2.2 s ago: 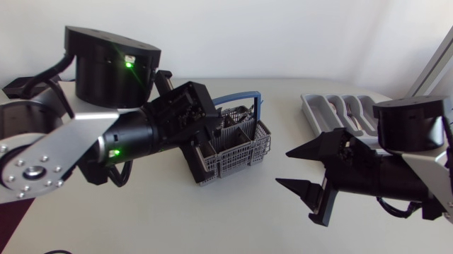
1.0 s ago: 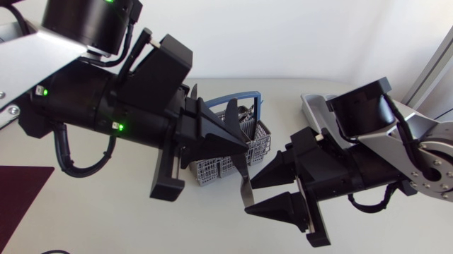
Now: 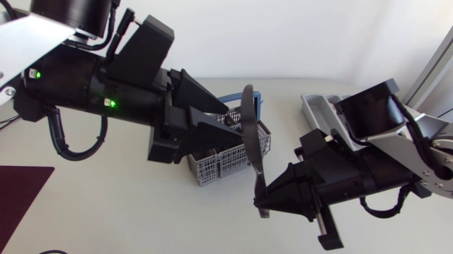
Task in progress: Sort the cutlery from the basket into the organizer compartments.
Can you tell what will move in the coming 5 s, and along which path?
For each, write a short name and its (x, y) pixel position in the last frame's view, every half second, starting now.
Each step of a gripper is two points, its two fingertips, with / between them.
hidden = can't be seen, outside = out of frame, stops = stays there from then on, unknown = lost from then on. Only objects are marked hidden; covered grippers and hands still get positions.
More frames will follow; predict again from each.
silver table knife: (255, 152) (324, 127) (384, 107) (399, 104) (388, 108) (376, 115) (370, 119) stops
robot's left gripper: (227, 117)/(240, 148) (214, 83)/(238, 117) (228, 111)/(247, 143) (231, 112)/(248, 145) (232, 112)/(250, 146) (232, 105)/(250, 138) (240, 112)/(254, 141) (241, 114)/(252, 138) (246, 113)/(253, 127) (247, 116)/(248, 119) (249, 116)/(249, 116)
robot's right gripper: (253, 205)/(253, 204) (320, 167)/(320, 166) (378, 138)/(378, 138) (394, 131)/(395, 131) (384, 132)/(385, 132) (379, 136)/(384, 135) (376, 131)/(394, 130) (377, 130)/(398, 127) (366, 134)/(387, 130) (357, 139)/(377, 134) (344, 143)/(363, 135)

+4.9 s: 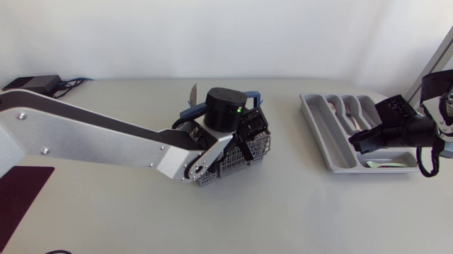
shiny table knife: hidden hidden hidden (251, 112) (259, 122) (266, 138) (266, 145) (269, 148) (309, 134) (367, 106) (390, 102)
robot's left gripper: (248, 117)/(248, 117) (249, 101)/(249, 101) (255, 101)/(255, 101) (260, 104)/(260, 104) (270, 110)/(270, 110) (279, 125)/(279, 125) (280, 126)/(280, 126) (263, 104)/(279, 125) (216, 29)/(242, 37) (172, 64)/(204, 83) (150, 83)/(180, 106)
robot's right gripper: (347, 142)/(367, 135) (333, 142)/(353, 132) (321, 144)/(340, 129) (285, 175)/(297, 150) (262, 193)/(269, 163) (255, 210)/(258, 177) (252, 210)/(252, 202) (255, 214)/(255, 212) (290, 189)/(290, 187) (354, 140)/(355, 139) (384, 128)/(385, 128)

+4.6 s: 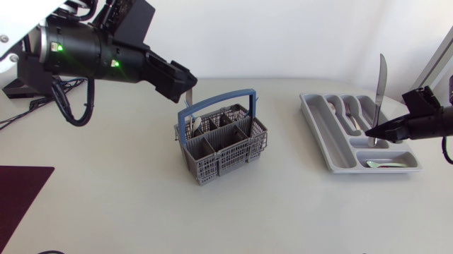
shiny table knife: (379, 101) (392, 103) (393, 103) (385, 107) (371, 119) (370, 119) (370, 119) (370, 119) (370, 119) (370, 119) hidden
light blue straw: (245, 114) (245, 114) (245, 114) (245, 114) (245, 114) (245, 114) (241, 113) (238, 113) (230, 113) (215, 114) (212, 114)
small metal spoon: (239, 119) (239, 119) (239, 119) (239, 119) (239, 119) (239, 119) (233, 117) (226, 116) (217, 118) (204, 124) (202, 125)
steel table knife: (191, 114) (191, 114) (191, 114) (191, 114) (191, 114) (191, 114) (190, 118) (189, 121) (191, 129) (195, 143) (196, 146)
white spoon: (195, 128) (195, 128) (195, 128) (195, 128) (195, 128) (195, 128) (196, 131) (198, 134) (201, 140) (207, 153) (208, 155)
robot's left gripper: (167, 70)/(198, 90) (144, 84)/(175, 107) (138, 98)/(167, 121) (137, 102)/(165, 125) (138, 109)/(166, 131) (144, 119)/(166, 136) (161, 114)/(165, 116) (180, 130)/(181, 130) (191, 157)/(191, 157) (177, 156)/(177, 156) (175, 128)/(175, 128)
robot's right gripper: (364, 135)/(365, 135) (388, 127)/(389, 127) (389, 128)/(390, 128) (379, 134)/(380, 134) (379, 134)/(390, 132) (345, 126)/(360, 120) (279, 144)/(283, 140) (255, 150)/(255, 150) (256, 130)/(256, 130) (257, 124)/(257, 124) (276, 154)/(276, 154)

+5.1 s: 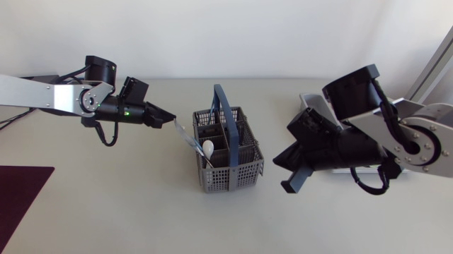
gray cutlery basket with blue handle: (227, 145) (227, 145) (223, 147) (218, 149) (215, 150) (214, 148) (216, 147) stops
light blue straw: (212, 114) (212, 114) (198, 128) (183, 143) (175, 149) (175, 145) (177, 144) stops
small metal spoon: (202, 125) (202, 125) (194, 141) (186, 158) (182, 166) (181, 162) (183, 160) stops
steel table knife: (196, 146) (196, 146) (213, 153) (229, 159) (238, 162) (235, 159) (235, 157) stops
white spoon: (208, 155) (208, 155) (220, 156) (231, 157) (237, 157) (235, 155) (236, 154) stops
robot's left gripper: (176, 121)/(176, 121) (190, 102)/(190, 102) (201, 123)/(201, 123) (185, 154)/(185, 154) (171, 162)/(171, 162) (171, 150)/(171, 150) (173, 153)/(173, 153) (172, 155)/(172, 155) (158, 135)/(161, 139) (163, 124)/(168, 128) (167, 123)/(172, 128)
robot's right gripper: (273, 164)/(273, 164) (256, 183)/(256, 183) (257, 178)/(257, 178) (270, 160)/(270, 160) (256, 135)/(256, 135) (257, 143)/(257, 143) (263, 139)/(263, 139) (274, 135)/(274, 135) (280, 144)/(284, 141) (279, 149)/(286, 143) (279, 152)/(287, 146)

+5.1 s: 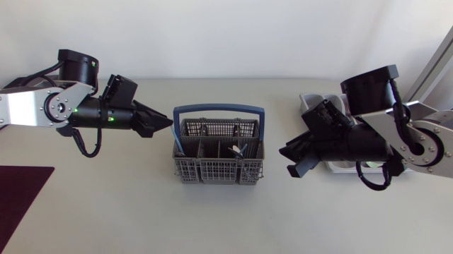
light blue straw: (179, 144) (181, 144) (181, 140) (183, 142) (187, 147) (190, 151) (192, 149) (192, 150) (201, 153) (294, 108) (331, 115)
robot's left gripper: (168, 123)/(174, 127) (172, 123)/(178, 128) (164, 117)/(172, 124) (161, 100)/(169, 110) (154, 79)/(154, 79) (171, 115)/(171, 115) (170, 115)/(170, 115) (171, 115)/(171, 115) (149, 62)/(155, 62) (135, 96)/(148, 115) (150, 123)/(160, 152)
robot's right gripper: (279, 153)/(287, 147) (280, 156)/(287, 150) (279, 155)/(287, 149) (284, 158)/(292, 151) (267, 150)/(278, 134) (213, 181)/(223, 157) (193, 172)/(199, 159) (192, 169)/(193, 168) (199, 180)/(199, 180) (292, 117)/(292, 116) (334, 128)/(334, 128)

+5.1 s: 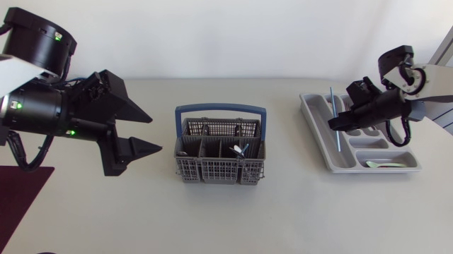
light blue straw: (335, 119) (330, 130) (324, 136) (324, 136) (324, 136) (324, 136) (324, 136) (324, 136) (324, 136) (324, 136) hidden
small metal spoon: (188, 161) (188, 161) (188, 161) (188, 161) (188, 161) (188, 161) (188, 161) (190, 158) (191, 150) (190, 140) (179, 134)
robot's left gripper: (152, 126)/(161, 156) (164, 135)/(167, 168) (174, 136)/(175, 164) (180, 145)/(179, 160) (181, 149)/(180, 160) (183, 152)/(182, 161) (185, 157)/(184, 162) (183, 160)/(183, 161) (184, 153)/(184, 153) (176, 148)/(176, 148) (152, 145)/(152, 146)
robot's right gripper: (333, 130)/(333, 130) (328, 139)/(330, 138) (324, 140)/(339, 138) (313, 138)/(330, 133) (309, 139)/(326, 133) (308, 142)/(325, 135) (308, 147)/(325, 140) (309, 151)/(326, 143) (310, 148)/(327, 141) (304, 142)/(321, 131) (273, 161)/(288, 134)

